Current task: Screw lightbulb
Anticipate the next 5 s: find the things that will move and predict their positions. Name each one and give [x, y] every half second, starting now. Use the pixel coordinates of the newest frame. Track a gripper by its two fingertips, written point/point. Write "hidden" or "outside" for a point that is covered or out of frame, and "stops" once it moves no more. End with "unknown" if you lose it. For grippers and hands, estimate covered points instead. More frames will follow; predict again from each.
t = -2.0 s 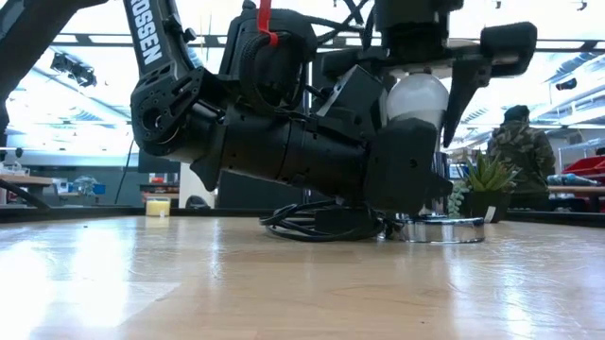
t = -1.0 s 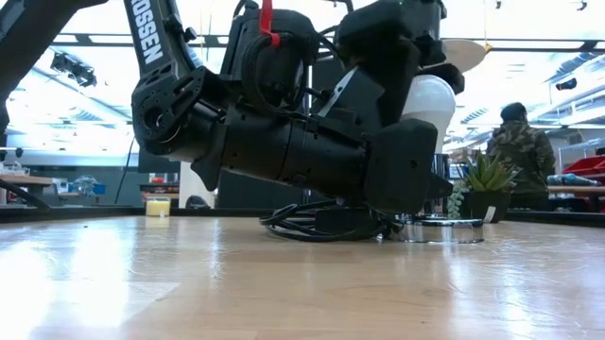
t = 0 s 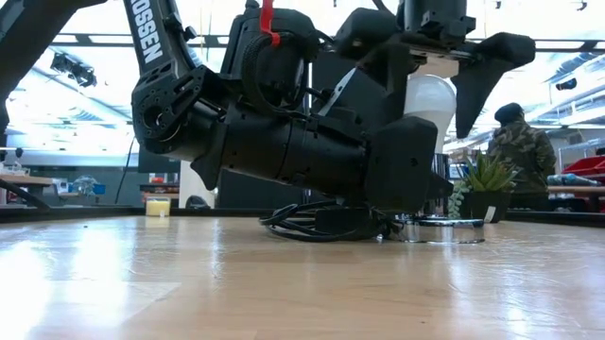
robot's right gripper: [395, 131]/[461, 137] [402, 134]/[445, 138] [416, 130]/[426, 140] [447, 132]/[397, 138] [447, 137]/[392, 133] [467, 125]/[387, 132] [412, 128]/[416, 144] [395, 130]/[450, 139] [396, 132]/[464, 137] [407, 133]/[453, 137] [418, 131]/[429, 138]

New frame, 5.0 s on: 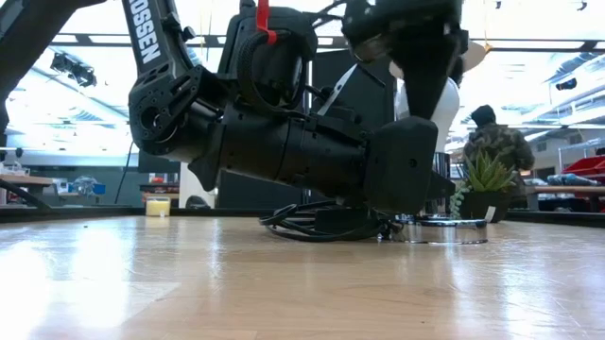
white light bulb: [429, 112] [424, 110] [425, 108] [431, 106] [437, 105] [438, 105] [439, 104] [441, 104] [436, 104] [433, 102] [432, 95]
robot's right gripper: [418, 131]/[429, 138] [449, 128]/[393, 134] [443, 137]/[392, 129] [451, 132]/[382, 129] [490, 118]/[435, 139] [433, 122]/[475, 133] [404, 122]/[466, 132] [414, 125]/[470, 132] [423, 123]/[448, 132] [454, 125]/[407, 130] [463, 112]/[402, 116]

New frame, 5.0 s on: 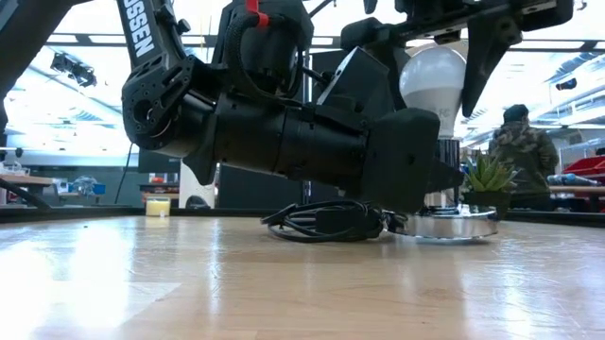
white light bulb: [433, 94] [426, 96] [418, 97] [416, 122] [417, 168] [422, 193] [429, 199] [436, 205] [433, 207] stops
chrome lamp base with black cord: [440, 195] [436, 198] [432, 201] [407, 202] [363, 201] [342, 202] stops
robot's left gripper: [435, 188]/[459, 193] [452, 192]/[467, 200] [440, 192]/[447, 198] [410, 203]/[423, 211] [344, 196]/[358, 205] [341, 199]/[357, 211] [339, 202]/[358, 217] [333, 192]/[351, 209] [313, 155]/[325, 169] [292, 59]/[283, 33] [226, 71]/[189, 42]
robot's right gripper: [462, 112]/[401, 115] [482, 99]/[405, 102] [414, 126]/[356, 110] [469, 127]/[411, 131] [444, 184]/[418, 183] [457, 223]/[445, 218] [460, 221]/[447, 217] [430, 138]/[431, 147] [442, 107]/[442, 129] [483, 87]/[459, 119] [538, 125]/[490, 155]

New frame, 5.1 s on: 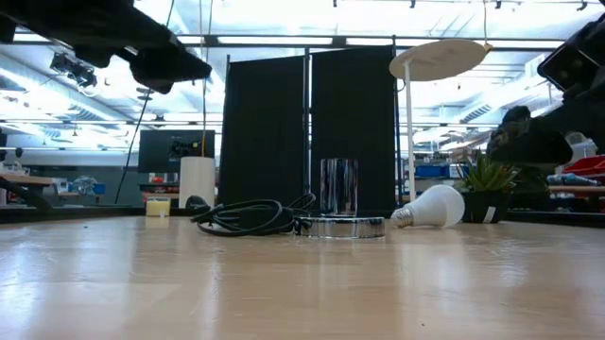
white light bulb: [431, 207] [440, 207] [444, 207] [438, 207] stops
robot's left gripper: [214, 78]/[176, 50] [182, 126]/[143, 107] [142, 176]/[85, 161] [126, 177]/[56, 164] [128, 176]/[59, 160] [133, 123]/[68, 93] [125, 75]/[61, 34] [120, 80]/[60, 42] [139, 87]/[96, 53] [140, 90]/[97, 57] [141, 73]/[98, 37]
robot's right gripper: [538, 129]/[491, 158] [535, 125]/[488, 153] [537, 119]/[488, 148] [551, 140]/[501, 161] [546, 55]/[496, 103] [549, 18]/[498, 77] [532, 27]/[490, 81] [502, 46]/[477, 92] stops

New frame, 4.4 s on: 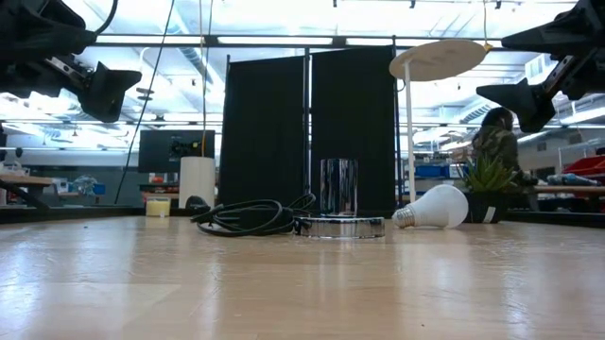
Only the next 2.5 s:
robot's left gripper: [139, 88]/[97, 55] [141, 77]/[98, 42] [141, 72]/[99, 36] stops

